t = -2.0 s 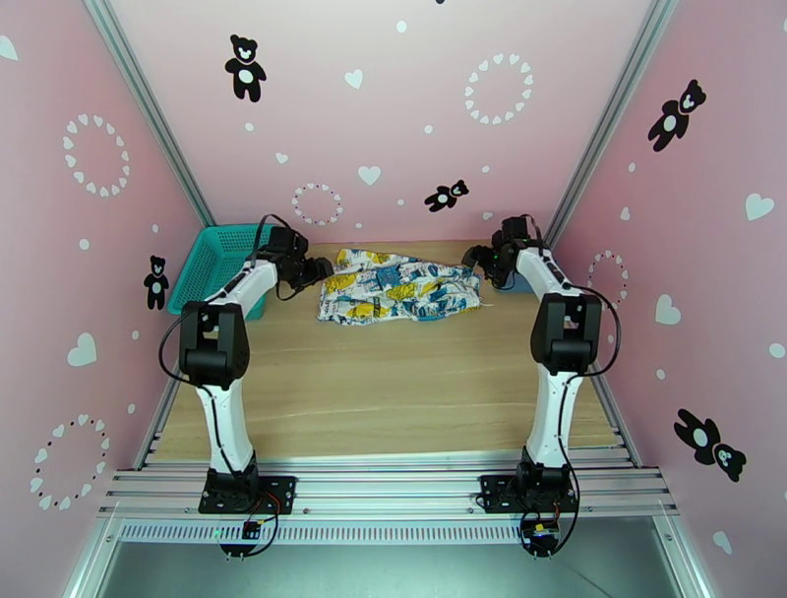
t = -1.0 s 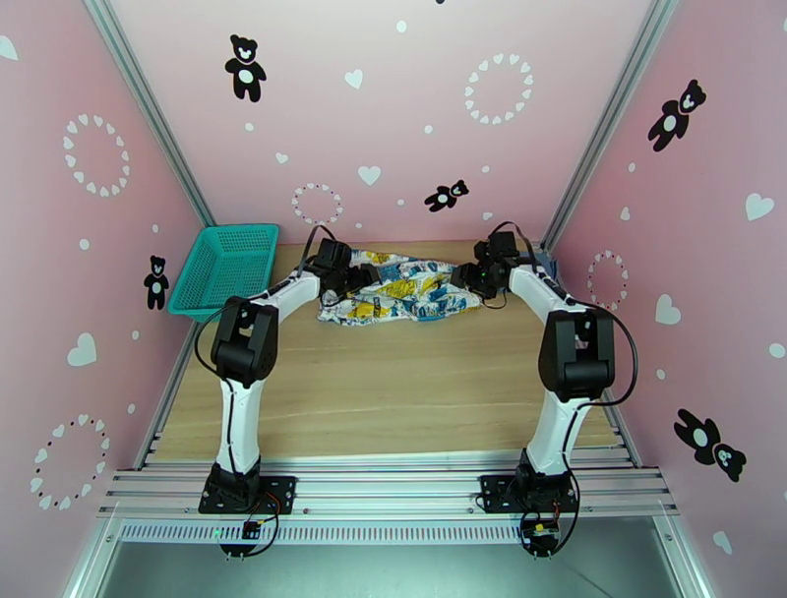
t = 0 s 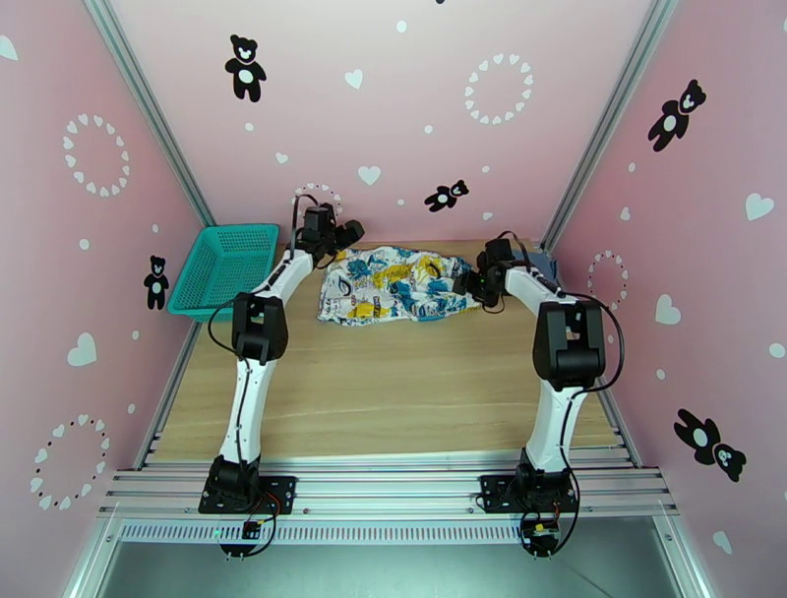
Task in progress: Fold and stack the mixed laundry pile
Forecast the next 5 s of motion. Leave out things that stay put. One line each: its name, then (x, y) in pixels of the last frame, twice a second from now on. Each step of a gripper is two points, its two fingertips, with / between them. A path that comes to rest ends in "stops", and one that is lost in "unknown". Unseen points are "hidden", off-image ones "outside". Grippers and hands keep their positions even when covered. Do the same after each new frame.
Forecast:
white, blue and yellow patterned garment: (395, 287) (395, 287) (395, 287) (398, 294) (401, 301) (403, 306) (403, 306) (403, 305) (403, 305) (408, 304) (411, 302)
left gripper: (362, 228)/(362, 233) (346, 268)/(342, 282) (336, 299)/(334, 304) (344, 290)/(342, 295) (352, 281)/(350, 285) (361, 273)/(360, 278) (374, 269)/(373, 274) (371, 242)/(371, 247) (358, 236)/(358, 241) (370, 249)/(369, 254) (372, 268)/(370, 273)
right gripper: (455, 283)/(456, 288) (466, 282)/(476, 297) (465, 285)/(469, 290) (466, 292)/(469, 297) (467, 299)/(470, 304) (469, 304)/(471, 309) (469, 304)/(471, 309) (469, 304)/(471, 309) (463, 296)/(465, 301) (465, 286)/(468, 291) (451, 282)/(453, 288)

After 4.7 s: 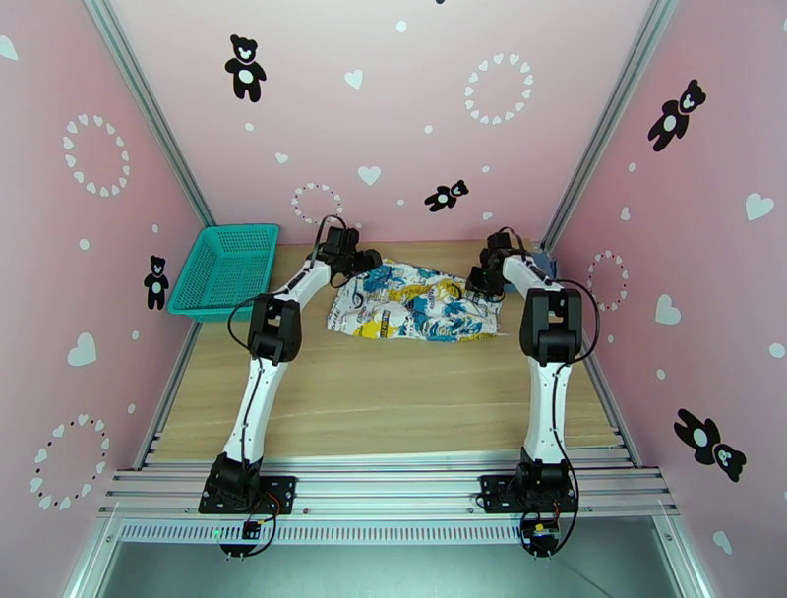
left gripper: (380, 257)/(379, 262) (366, 275)/(365, 280) (341, 289)/(335, 297) (313, 299)/(298, 317) (311, 306)/(293, 331) (319, 306)/(302, 332) (334, 295)/(323, 323) (345, 282)/(339, 313) (349, 283)/(345, 305) (353, 293)/(350, 298) (349, 292)/(347, 297)
right gripper: (469, 282)/(471, 287) (439, 282)/(441, 288) (394, 297)/(400, 302) (348, 327)/(355, 322) (345, 331)/(346, 320) (359, 315)/(361, 314) (363, 307)/(365, 308) (364, 304)/(366, 305) (364, 305)/(367, 306) (364, 306)/(369, 308) (380, 298)/(387, 305)

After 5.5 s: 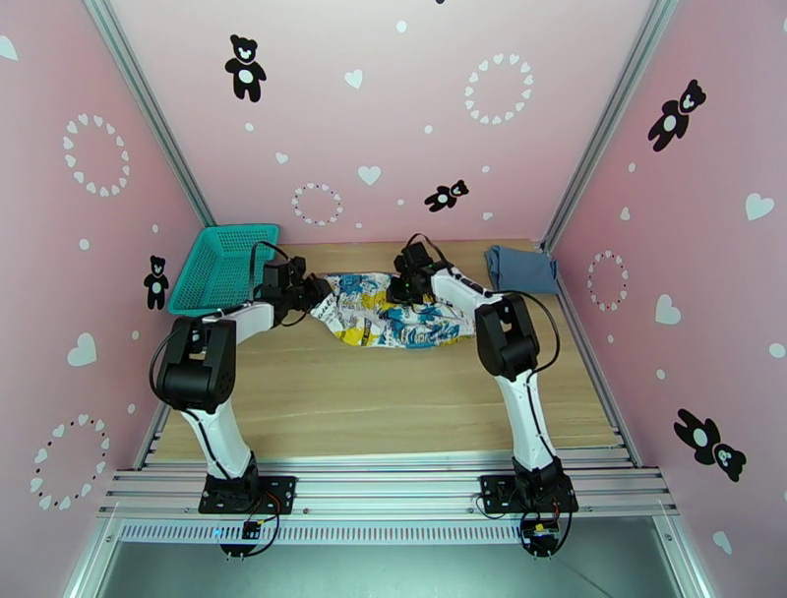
white, blue and yellow patterned garment: (393, 311) (373, 321) (369, 324) (377, 323) (387, 325) (392, 328) stops
left gripper: (328, 288)/(326, 293) (316, 287)/(313, 292) (326, 281)/(324, 286) (362, 279)/(360, 284) (403, 301)/(401, 305) (425, 310)/(421, 315) (435, 310)/(426, 319) (418, 289)/(412, 298) (393, 304)/(392, 309) (407, 290)/(406, 295) (378, 290)/(376, 295)
right gripper: (387, 292)/(390, 297) (352, 302)/(355, 307) (356, 306)/(359, 311) (402, 301)/(405, 306) (421, 322)/(424, 327) (434, 330)/(437, 335) (440, 331)/(443, 336) (439, 327)/(442, 332) (431, 325)/(433, 330) (432, 325)/(434, 330) (401, 327)/(404, 332)

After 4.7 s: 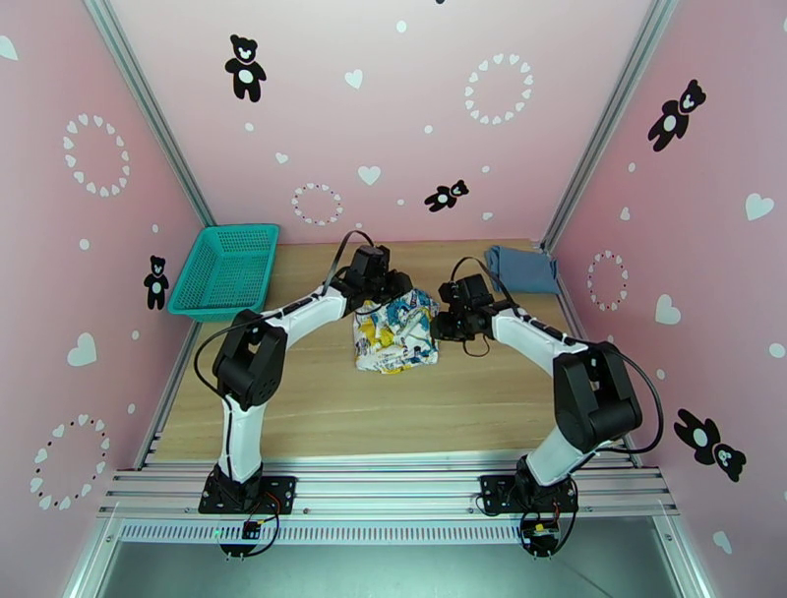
left gripper: (409, 282)/(408, 287) (356, 295)/(355, 300) (354, 321)/(353, 326) (372, 334)/(371, 339) (378, 338)/(377, 343) (381, 341)/(380, 346) (381, 340)/(380, 345) (381, 339)/(380, 344) (381, 338)/(380, 343) (375, 317)/(374, 322) (371, 309)/(370, 314)
right gripper: (432, 325)/(434, 330) (380, 329)/(384, 333) (372, 326)/(376, 330) (386, 301)/(390, 305) (401, 283)/(404, 286) (414, 267)/(418, 271) (410, 274)/(414, 279) (406, 282)/(409, 286) (402, 289)/(405, 294) (416, 295)/(426, 306) (422, 299)/(439, 319)

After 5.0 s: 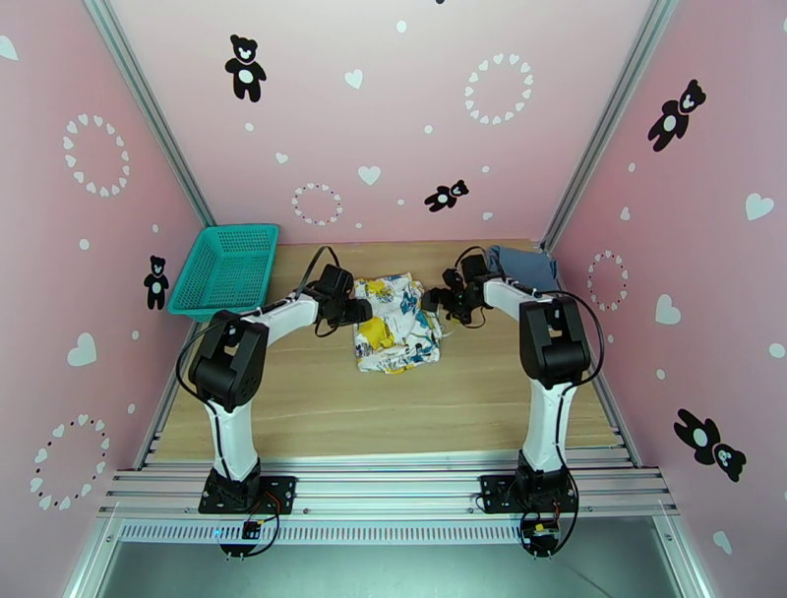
white, blue and yellow patterned garment: (393, 325) (389, 326) (389, 326) (385, 326) (384, 322) (409, 305) (463, 271) (502, 265) (516, 274) (522, 276) (523, 277)
left gripper: (371, 309)/(370, 314) (371, 306)/(370, 311) (372, 306)/(371, 311) (372, 306)/(371, 311) (368, 304)/(367, 309) (359, 303)/(358, 308) (354, 310)/(353, 315) (356, 318)/(354, 323) (357, 321)/(356, 326) stops
right gripper: (422, 299)/(439, 319) (414, 303)/(433, 330) (409, 307)/(430, 330) (403, 315)/(414, 326) (403, 314)/(408, 319) (422, 297)/(426, 301) (459, 264)/(462, 266) (498, 250)/(502, 252) (523, 258)/(527, 261) (531, 260)/(537, 267) (512, 254)/(518, 263)

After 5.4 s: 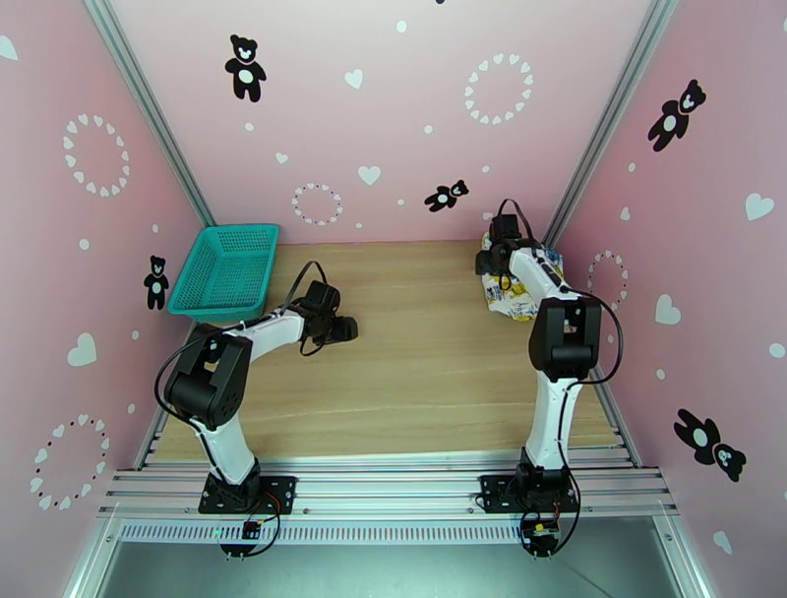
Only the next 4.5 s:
right gripper: (477, 261)/(481, 266) (486, 255)/(490, 259) (496, 249)/(499, 253) (504, 243)/(507, 246) (506, 234)/(509, 237) (499, 236)/(502, 239) (509, 242)/(512, 246) (529, 247)/(532, 251) (512, 246)/(515, 250) (482, 240)/(486, 245)

